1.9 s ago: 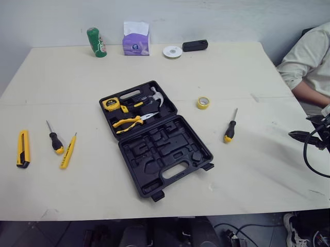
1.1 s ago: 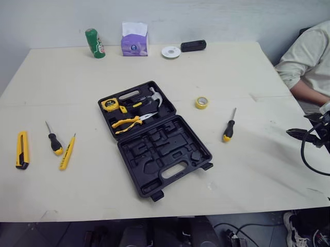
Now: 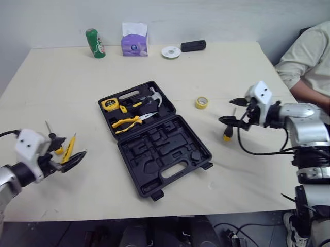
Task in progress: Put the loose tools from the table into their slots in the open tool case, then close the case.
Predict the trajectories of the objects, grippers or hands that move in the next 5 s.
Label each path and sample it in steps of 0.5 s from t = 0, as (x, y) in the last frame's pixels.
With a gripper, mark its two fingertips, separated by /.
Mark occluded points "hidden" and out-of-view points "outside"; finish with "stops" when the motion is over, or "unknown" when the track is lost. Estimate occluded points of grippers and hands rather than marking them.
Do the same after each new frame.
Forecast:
black plastic tool case: (154, 139) (154, 139) (153, 139) (152, 139) (153, 144) (154, 154) (158, 157) (159, 157) (157, 157) (154, 157) (153, 157)
black and yellow screwdriver: (54, 140) (55, 140) (53, 140) (52, 141) (52, 141) (58, 137) (65, 133) (66, 134) (63, 135) (58, 138) (56, 139)
black and yellow screwdriver: (229, 127) (229, 127) (229, 127) (228, 127) (227, 127) (233, 129) (239, 131) (240, 131) (236, 130) (232, 128) (230, 128)
yellow voltage tester pen: (68, 153) hidden hidden (66, 153) (66, 153) (71, 150) (78, 146) (79, 146) (76, 148) (71, 151) (69, 152)
left gripper: (66, 138)/(87, 151) (109, 144)/(110, 147) (113, 143)/(114, 146) (116, 142)/(117, 145) (116, 142)/(117, 145) (120, 141)/(120, 144) (125, 139)/(126, 141) (126, 140)/(127, 143) (73, 147)/(87, 154) outside (4, 171)/(31, 173)
right gripper: (229, 101)/(218, 119) (192, 113)/(190, 115) (184, 112)/(183, 115) (177, 111)/(176, 114) (179, 119)/(178, 122) (188, 137)/(188, 140) (195, 144)/(194, 146) (203, 145)/(202, 147) (250, 135)/(240, 145) (308, 131)/(290, 143) (293, 123)/(277, 137)

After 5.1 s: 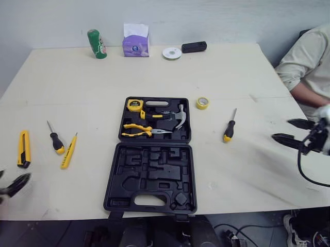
black and yellow screwdriver: (56, 139) (57, 138) (60, 136) (59, 136) (59, 136) (61, 135) (90, 123) (129, 141) (149, 149) stops
black and yellow screwdriver: (230, 128) (230, 128) hidden hidden hidden hidden (238, 132) stops
yellow voltage tester pen: (69, 152) (71, 151) (73, 149) (74, 149) (74, 148) (72, 150) (75, 148) (76, 147) (75, 147) hidden hidden
left gripper: (4, 171)/(31, 173) (36, 145)/(59, 142) (49, 140)/(68, 137) (53, 139)/(65, 138) (56, 139)/(63, 138) (58, 138)/(66, 137) (91, 122)/(96, 126) (124, 138)/(123, 144) (140, 146)/(137, 152) (143, 145)/(141, 150) (146, 146)/(145, 150)
right gripper: (287, 121)/(271, 136) (218, 110)/(212, 135) (183, 116)/(185, 147) (180, 116)/(181, 147) (177, 116)/(177, 147) (176, 115)/(176, 146) (196, 125)/(194, 151) (212, 137)/(206, 162) (218, 144)/(210, 168) (215, 144)/(207, 168) (210, 143)/(202, 167)

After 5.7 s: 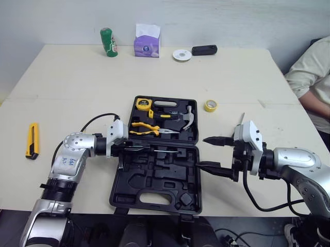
black plastic tool case: (159, 157) (157, 157) (158, 158) (154, 162) (155, 162) (153, 160) stops
black and yellow screwdriver: (149, 149) (147, 150) (147, 151) (143, 154) (144, 155) (142, 154) stops
black and yellow screwdriver: (238, 132) (235, 131) (235, 132) (227, 134) (228, 134) (230, 132) (230, 131) (230, 131) (231, 131) (230, 130) (228, 129)
left gripper: (150, 146)/(150, 149) (152, 147)/(151, 150) (150, 148)/(148, 151) (145, 150)/(144, 153) (147, 150)/(146, 153) (131, 146)/(130, 156) outside outside (32, 156)/(41, 166) (112, 126)/(122, 147) (167, 112)/(169, 142)
right gripper: (203, 140)/(195, 165) (201, 142)/(193, 165) (201, 144)/(192, 167) (200, 147)/(192, 170) (199, 144)/(191, 168) (213, 135)/(204, 157) (264, 134)/(250, 151) (315, 132)/(296, 145) (282, 135)/(262, 146) (253, 132)/(233, 137) (232, 131)/(217, 134)

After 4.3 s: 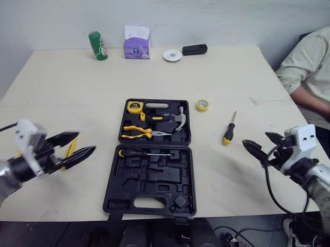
black and yellow screwdriver: (230, 130) (229, 130) (228, 129) (227, 126) (198, 121) (162, 160) stops
left gripper: (79, 133)/(96, 147) (161, 116)/(162, 148) (172, 107)/(176, 135) (163, 110)/(165, 136) (137, 137)/(132, 161) (119, 151)/(120, 179) (123, 149)/(122, 177) (126, 148)/(126, 175) (132, 148)/(132, 175) (137, 150)/(138, 177) (140, 150)/(140, 177)
right gripper: (265, 133)/(242, 141) (236, 130)/(218, 132) (230, 132)/(218, 136) (230, 129)/(223, 131) (199, 121)/(195, 128) (166, 158)/(167, 166) (167, 160)/(168, 168) (164, 154)/(164, 168) (160, 151)/(158, 167) (156, 160)/(156, 165) (156, 160)/(155, 165)

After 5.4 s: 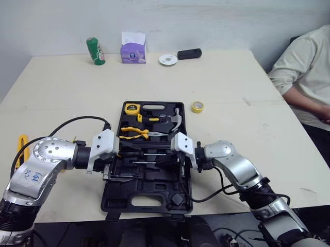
yellow voltage tester pen: (68, 155) (69, 154) (70, 153) (69, 154) (68, 155) (69, 153) (70, 152) (76, 150) (121, 168) (137, 166) (139, 167)
left gripper: (141, 150)/(142, 177) outside outside outside (39, 166)/(63, 168) (52, 160)/(68, 162) (64, 154)/(73, 156) (74, 151)/(79, 155) (115, 164)/(113, 173) (131, 163)/(129, 170) (134, 165)/(131, 171)
right gripper: (156, 160)/(155, 165) (221, 136)/(214, 146) (269, 116)/(257, 131) (245, 110)/(236, 130) (222, 107)/(217, 130) (201, 111)/(200, 139) (180, 115)/(184, 148) (176, 117)/(181, 151) (185, 138)/(187, 171) (191, 150)/(193, 182) (193, 152)/(194, 183)

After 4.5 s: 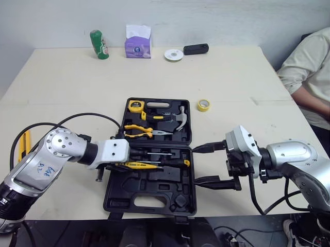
left gripper: (131, 163)/(129, 170) (134, 165)/(131, 171) (136, 161)/(131, 177) (140, 162)/(137, 172) (143, 164)/(142, 167) (140, 166)/(139, 169) (138, 168)/(137, 171) (117, 169)/(121, 173) (27, 182)/(50, 179) (5, 184)/(10, 182) (0, 162)/(14, 160)
right gripper: (191, 150)/(193, 182) (193, 152)/(194, 183) (193, 153)/(193, 184) (192, 152)/(191, 182) (189, 148)/(189, 178) (189, 143)/(188, 172) (189, 143)/(188, 172) (190, 137)/(188, 164) (185, 111)/(188, 137) (178, 115)/(183, 140) (175, 123)/(179, 150)

